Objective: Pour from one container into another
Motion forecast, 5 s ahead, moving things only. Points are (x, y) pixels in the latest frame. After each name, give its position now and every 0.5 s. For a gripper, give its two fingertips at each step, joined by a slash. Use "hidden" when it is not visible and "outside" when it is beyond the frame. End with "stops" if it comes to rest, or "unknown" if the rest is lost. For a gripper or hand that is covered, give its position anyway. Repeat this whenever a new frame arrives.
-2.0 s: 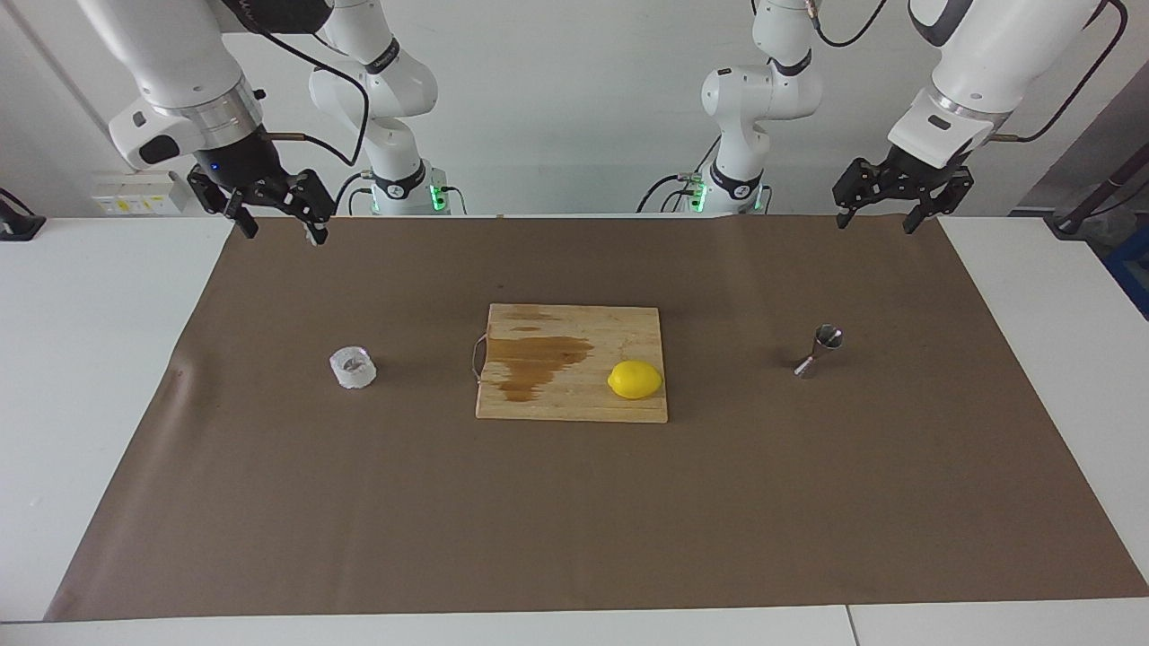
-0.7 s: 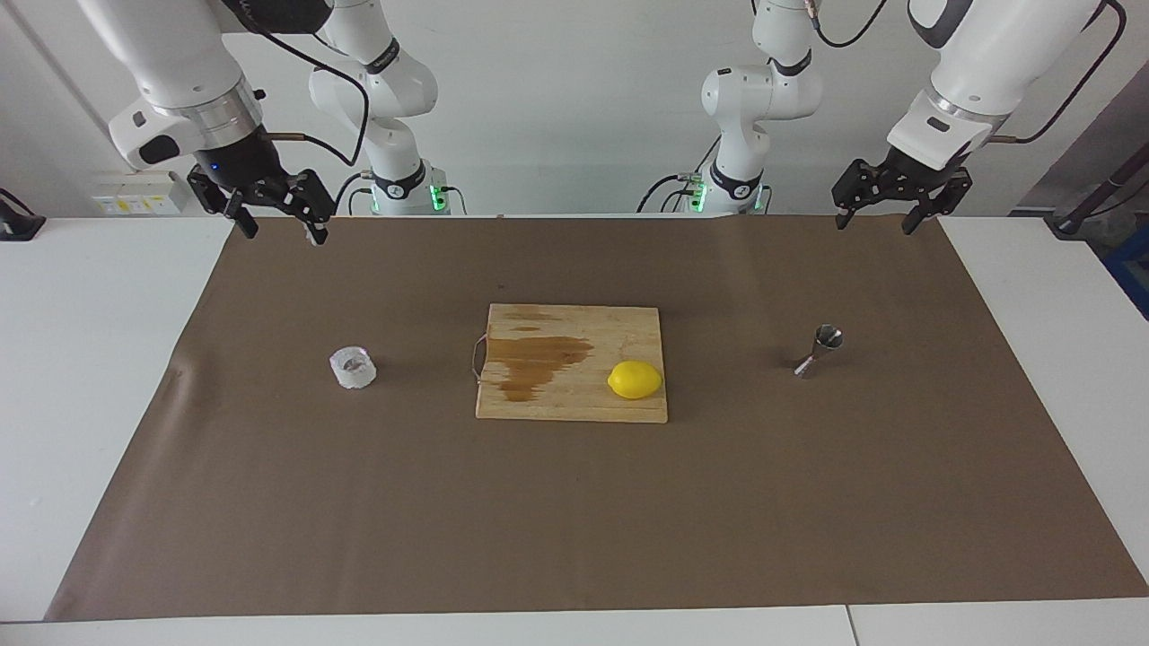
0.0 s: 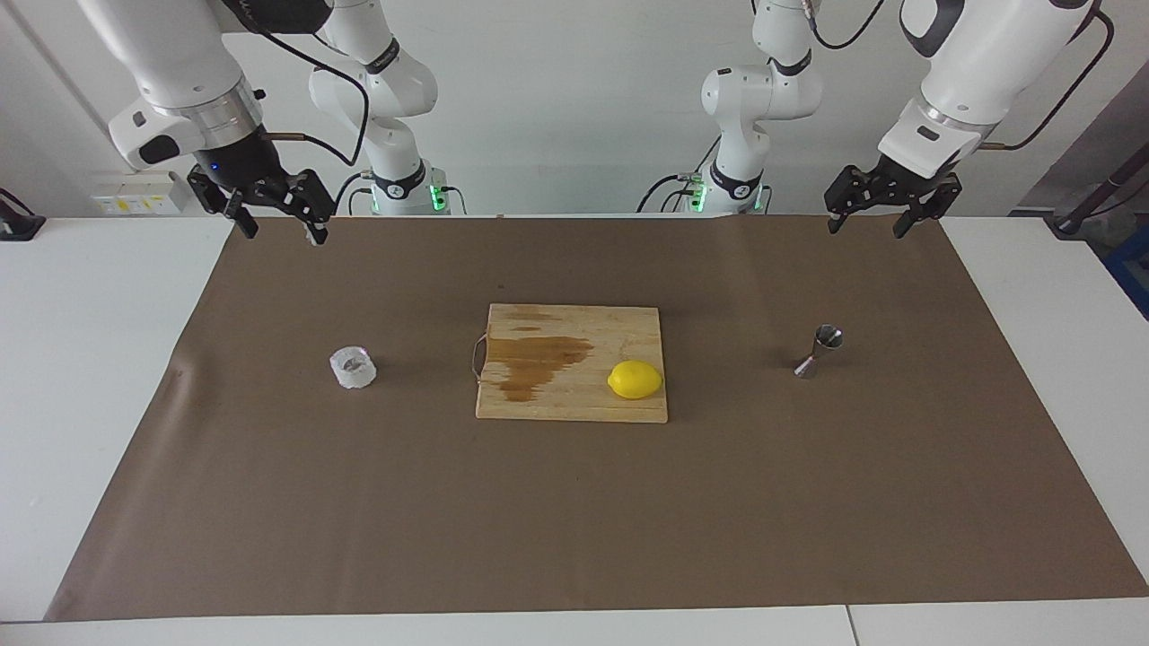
robot's left gripper: (838, 227)/(898, 231) (804, 254)/(848, 250) (805, 285)/(832, 268) (806, 298)/(824, 269) (831, 321)/(840, 285) (834, 342)/(838, 300) (828, 356)/(831, 315) (823, 346)/(833, 307) (826, 350)/(836, 311) (831, 365)/(837, 325) (833, 364)/(839, 324)

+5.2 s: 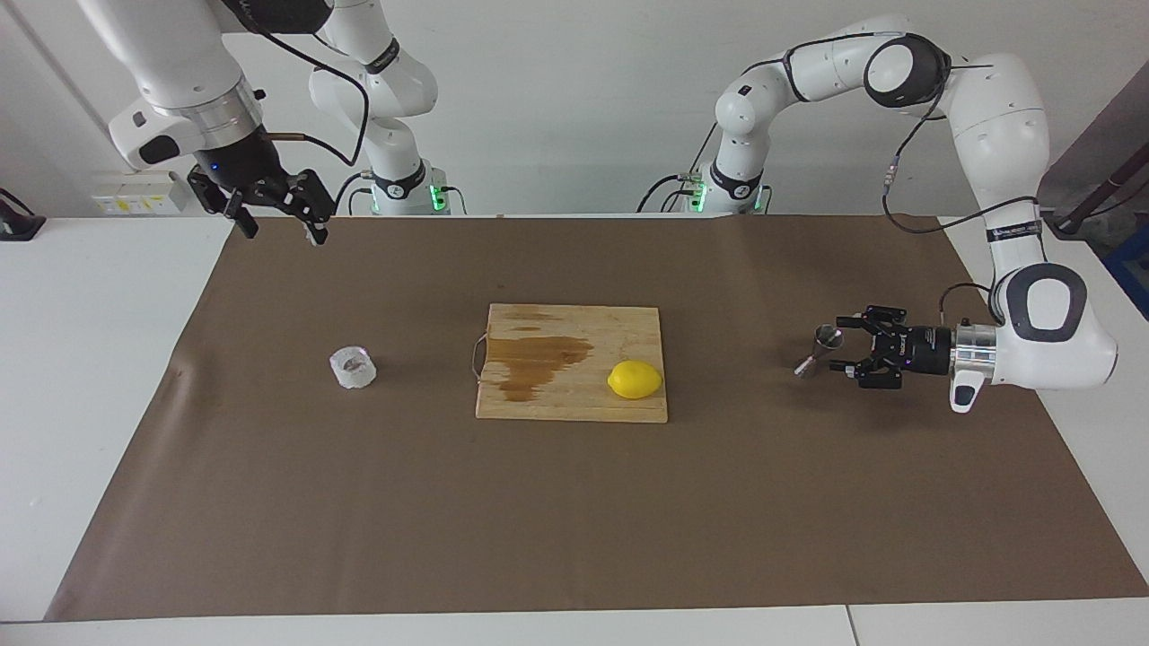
metal jigger: (819, 350) (819, 350) (819, 350) (819, 350) (818, 350) (814, 350) (802, 346) (756, 334) (675, 327) (605, 342) (556, 346)
robot's left gripper: (832, 364)/(838, 324) (830, 364)/(836, 324) (826, 359)/(832, 325) (824, 356)/(829, 327) (822, 353)/(827, 329) (821, 352)/(825, 330) (812, 347)/(816, 326) (753, 319)/(759, 297) (681, 322)/(685, 297) (607, 343)/(605, 317) (557, 354)/(552, 329)

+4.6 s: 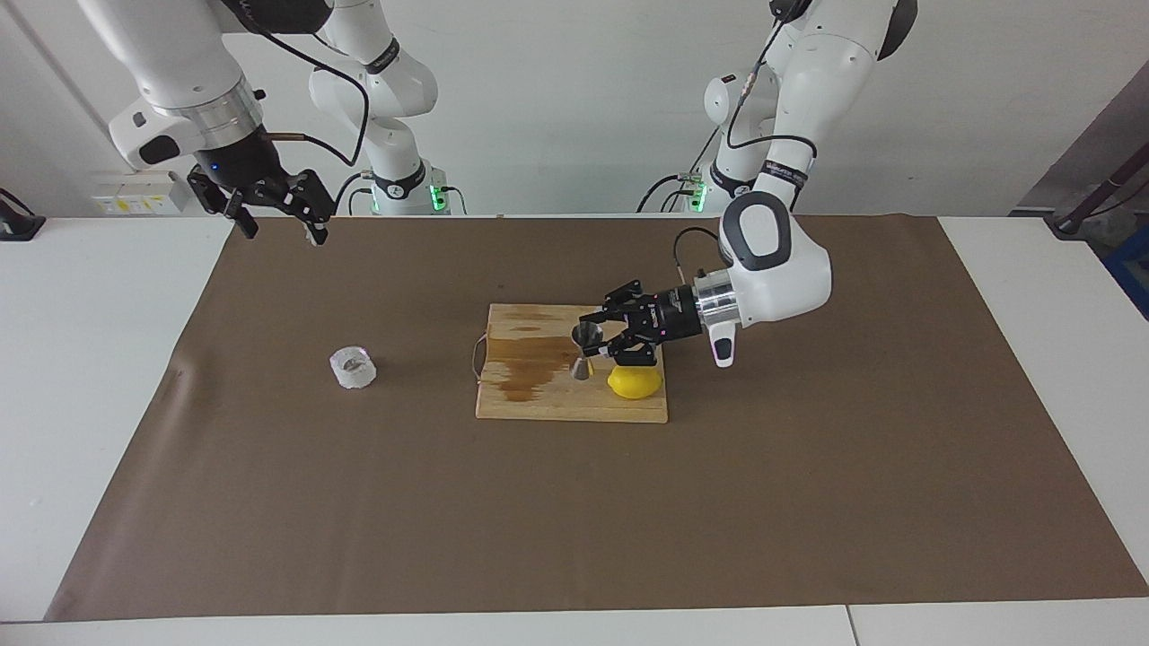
metal jigger: (585, 350) (546, 344) stops
robot's left gripper: (589, 351)/(586, 325) (546, 348)/(542, 323) (537, 336)/(534, 313) (541, 336)/(538, 313) (543, 337)/(541, 314) (541, 332)/(541, 294) (546, 308)/(553, 269) (599, 323)/(613, 291) (632, 334)/(661, 314) (657, 326)/(701, 323) (698, 277)/(749, 275)
robot's right gripper: (255, 233)/(320, 239) (255, 233)/(320, 239) (255, 233)/(320, 239) (256, 233)/(321, 238) (258, 235)/(325, 237) (260, 239)/(327, 238) (266, 257)/(334, 247) (277, 279)/(336, 248) (299, 303)/(339, 264) (322, 348)/(341, 303) (338, 375)/(351, 332)

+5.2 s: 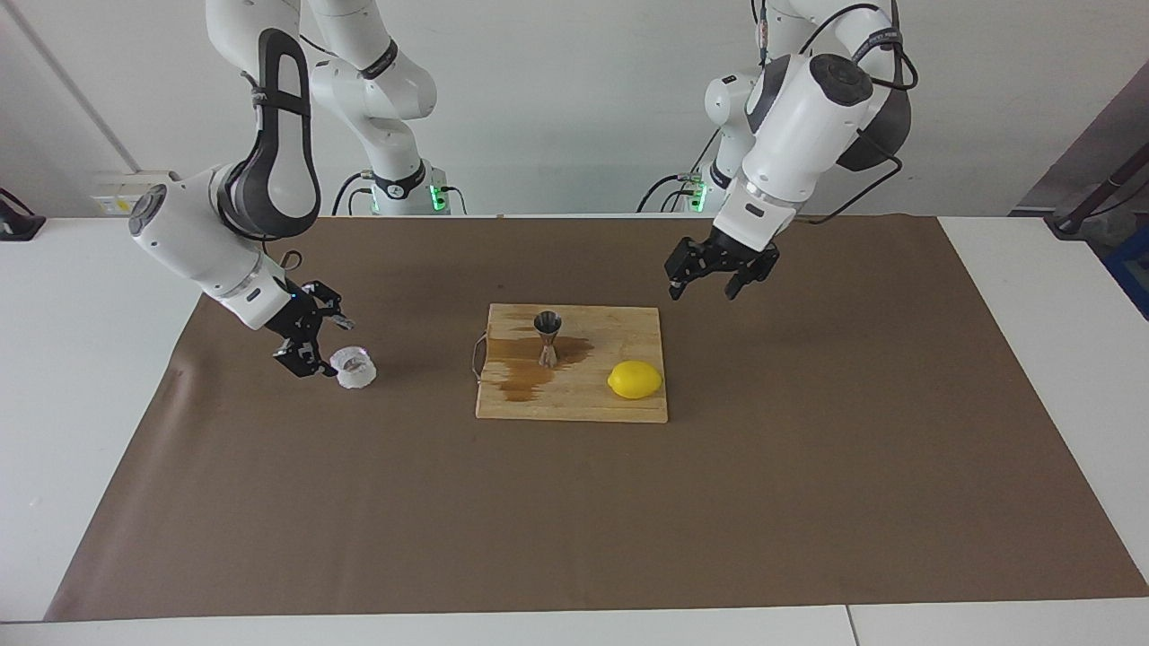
small translucent cup: (354, 368) (354, 368) (355, 364) (368, 359) (415, 347) (472, 333) (507, 326) (514, 322) stops
robot's left gripper: (727, 256)/(777, 251) (801, 238)/(854, 237) (825, 230)/(878, 228) (823, 221)/(877, 218) (850, 231)/(903, 226) (855, 230)/(910, 225) stops
robot's right gripper: (341, 377)/(353, 335) (352, 384)/(363, 343) (362, 380)/(368, 357) (370, 374)/(376, 352) (417, 366)/(422, 344) (487, 347)/(493, 325) (518, 342)/(517, 322) (524, 338)/(519, 320) stops

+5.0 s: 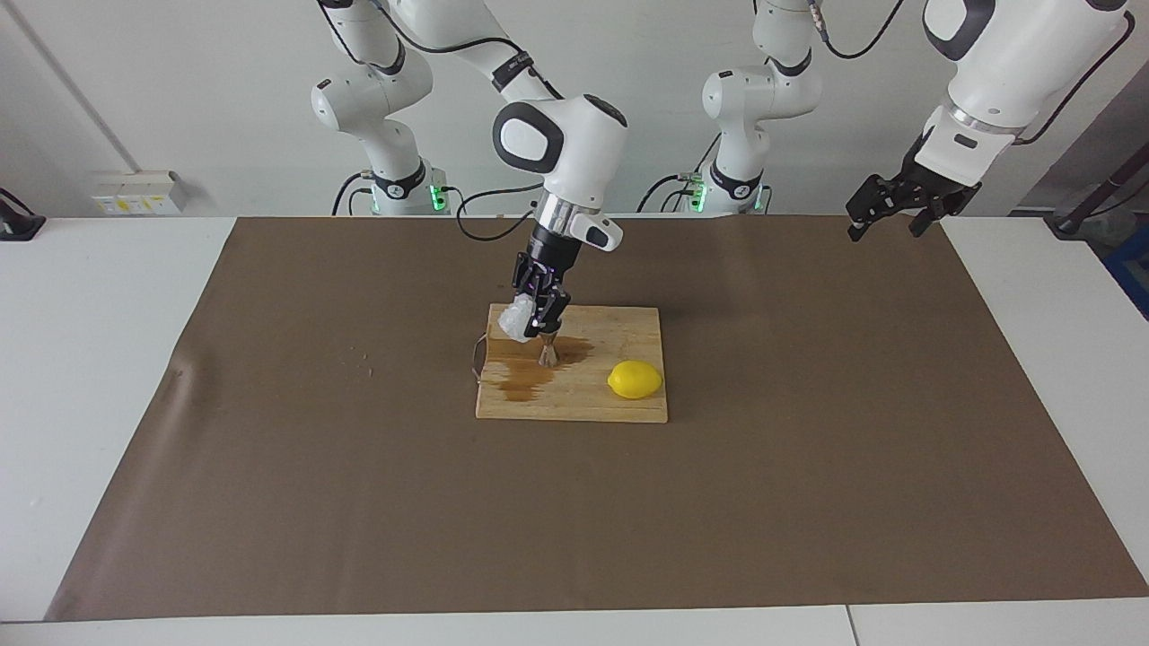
small translucent cup: (521, 318) (523, 312) (510, 316) (496, 324) (441, 348) (407, 356) (357, 364) stops
robot's right gripper: (532, 336)/(521, 320) (538, 329)/(530, 313) (521, 334)/(517, 315) (488, 351)/(486, 329) (434, 373)/(433, 351) (382, 373)/(382, 352) (355, 378)/(359, 339) (331, 366)/(345, 326) (289, 322)/(334, 282) (289, 274)/(359, 255) (286, 250)/(350, 254)

